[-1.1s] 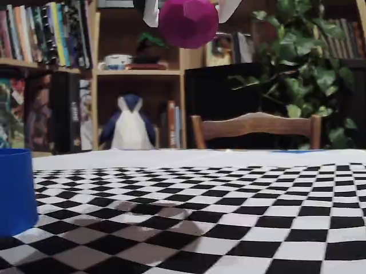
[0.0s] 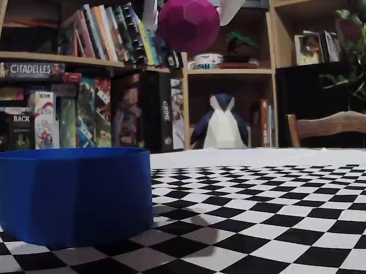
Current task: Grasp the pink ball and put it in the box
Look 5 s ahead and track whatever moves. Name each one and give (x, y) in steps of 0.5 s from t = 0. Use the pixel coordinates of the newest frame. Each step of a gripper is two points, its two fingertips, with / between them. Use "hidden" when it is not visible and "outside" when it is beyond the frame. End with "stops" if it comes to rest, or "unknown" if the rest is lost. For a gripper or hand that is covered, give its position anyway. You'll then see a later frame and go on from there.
pink ball: (188, 23) (188, 28) (189, 32) (189, 40) (189, 53) (189, 66) (189, 78) (189, 90) (189, 91) (189, 91) hidden
gripper: (153, 30)/(222, 25) (153, 33)/(223, 29) (152, 37)/(224, 33) (152, 44)/(225, 40) (151, 58)/(226, 54) (150, 71)/(227, 67) (150, 83)/(227, 79) (150, 94)/(226, 90) (151, 95)/(226, 92) (143, 93)/(224, 90) (120, 85)/(222, 85)

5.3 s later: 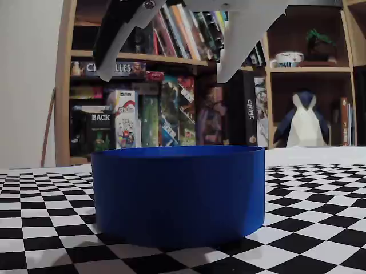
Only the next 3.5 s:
gripper: (106, 80)/(221, 82) (108, 52)/(219, 57) (109, 29)/(218, 37) outside outside outside (210, 101)/(211, 109) (210, 146)/(212, 159)

